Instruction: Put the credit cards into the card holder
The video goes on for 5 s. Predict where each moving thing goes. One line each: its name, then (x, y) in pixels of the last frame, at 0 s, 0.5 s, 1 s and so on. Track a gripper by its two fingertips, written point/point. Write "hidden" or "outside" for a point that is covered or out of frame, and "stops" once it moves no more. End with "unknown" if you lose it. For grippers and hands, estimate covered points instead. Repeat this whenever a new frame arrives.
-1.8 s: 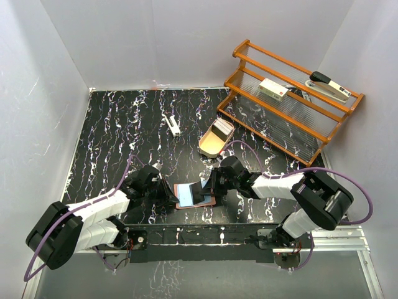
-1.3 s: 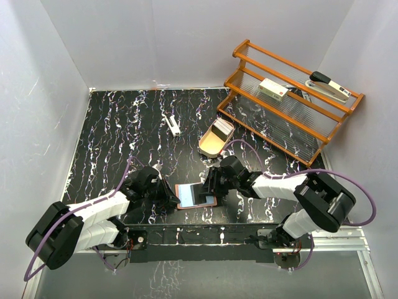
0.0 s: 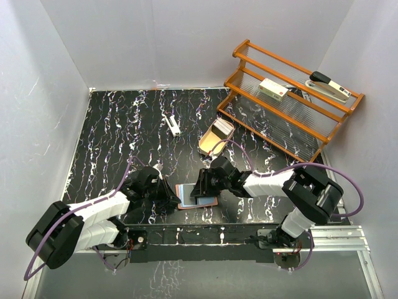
robot's left gripper: (180, 201)/(180, 201) (179, 201)/(180, 201) (180, 202)/(180, 201) (180, 202)/(181, 201) (180, 202)/(181, 201) (174, 197)/(182, 193) (167, 191)/(185, 185) (159, 180)/(179, 178) stops
robot's right gripper: (191, 194)/(197, 195) (191, 191)/(197, 191) (190, 190)/(196, 190) (192, 190)/(197, 191) (192, 191)/(196, 191) (190, 171)/(197, 170) (208, 138)/(217, 135) (215, 132)/(225, 127) (219, 132)/(229, 127) (221, 131)/(228, 126) (222, 129)/(227, 126)

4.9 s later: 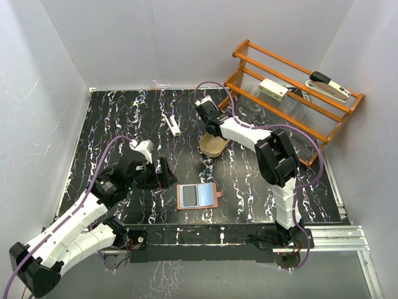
black credit card: hidden hidden hidden hidden (203, 144) (195, 155) (194, 159) (193, 164) (190, 178) (190, 191) (193, 198)
robot's left gripper: (157, 181)/(177, 179) (157, 181)/(177, 179) (157, 181)/(177, 179) (159, 186)/(178, 183) (175, 178)/(185, 172) (181, 163)/(185, 160) (187, 159)/(188, 158) (188, 160)/(189, 160) (184, 175)/(185, 175) (186, 188)/(187, 188) (190, 194)/(190, 193)
robot's right gripper: (222, 130)/(227, 126) (223, 128)/(226, 126) (221, 128)/(222, 128) (220, 126)/(222, 125) (209, 140)/(210, 140) (200, 157)/(200, 157) (200, 158)/(200, 158) (199, 161)/(200, 161) (209, 169)/(215, 170) (208, 184)/(212, 184) (208, 186)/(211, 186)

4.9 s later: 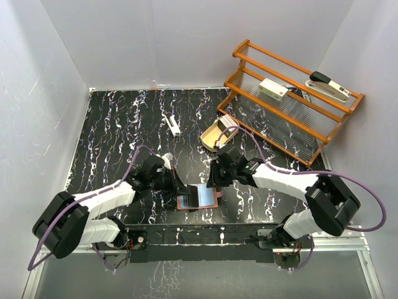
robot's right gripper: (207, 186)/(210, 186) (213, 188)/(216, 188) (214, 188)/(216, 187) (214, 189)/(216, 189) (215, 189)/(217, 189) (209, 184)/(213, 183) (209, 191)/(212, 190) stops

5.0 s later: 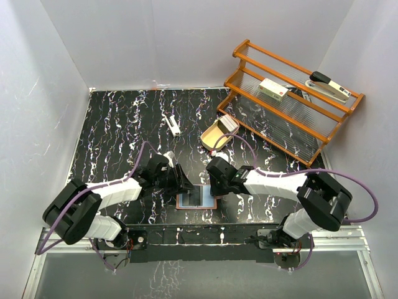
black credit card: (196, 196) (197, 196) (198, 196) (200, 196) (201, 196) stops
robot's left gripper: (187, 190)/(194, 187) (189, 192)/(195, 188) (193, 193)/(200, 190) (190, 194)/(198, 190) (191, 194)/(199, 190) (197, 197)/(204, 193) (197, 194)/(204, 190) (181, 189)/(189, 185) (176, 192)/(183, 187) (175, 194)/(181, 189) (178, 195)/(185, 190)
robot's right gripper: (211, 193)/(214, 192) (211, 193)/(214, 192) (211, 193)/(213, 193) (210, 191)/(214, 191) (212, 196)/(217, 196) (210, 196)/(214, 196) (211, 195)/(216, 195) (203, 193)/(208, 193) (191, 191)/(196, 191) (192, 194)/(195, 193) (193, 194)/(195, 194)

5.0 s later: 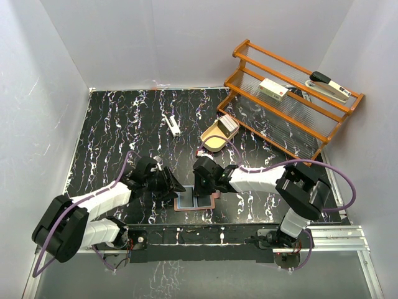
black credit card: (186, 197) (186, 197) (186, 197) (187, 197) (190, 197) (200, 196) (207, 196) stops
robot's left gripper: (178, 195)/(185, 189) (179, 193)/(186, 188) (177, 195)/(185, 190) (184, 192)/(187, 190) (184, 192)/(190, 187) (189, 192)/(195, 187) (201, 194)/(208, 190) (191, 191)/(200, 187) (176, 196)/(185, 192) (177, 199)/(186, 195) (179, 198)/(187, 195)
robot's right gripper: (193, 194)/(195, 194) (193, 195)/(195, 194) (193, 195)/(195, 194) (193, 194)/(195, 194) (193, 194)/(196, 194) (202, 188)/(207, 187) (218, 172)/(224, 171) (216, 154)/(227, 152) (218, 130)/(231, 126) (220, 128)/(231, 122) (227, 128)/(235, 123)

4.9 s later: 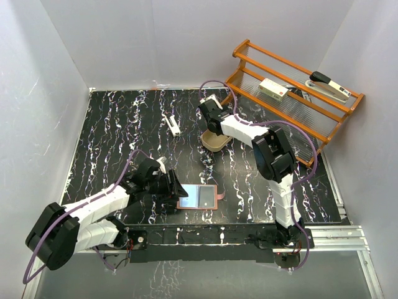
black credit card: hidden hidden hidden hidden (218, 140) (207, 170) (204, 184) (203, 191) (203, 193) stops
robot's left gripper: (179, 199)/(187, 195) (179, 199)/(187, 195) (178, 199)/(187, 195) (176, 199)/(184, 195) (170, 197)/(179, 194) (169, 197)/(179, 193) (172, 197)/(181, 194) (177, 199)/(182, 197) (179, 200)/(180, 200) stops
robot's right gripper: (226, 129)/(235, 123) (228, 125)/(235, 121) (228, 124)/(231, 122) (227, 122)/(228, 121) (222, 135)/(224, 135) (210, 173)/(211, 173) (206, 190)/(207, 190) (207, 193)/(208, 194) (205, 193)/(206, 193) stops

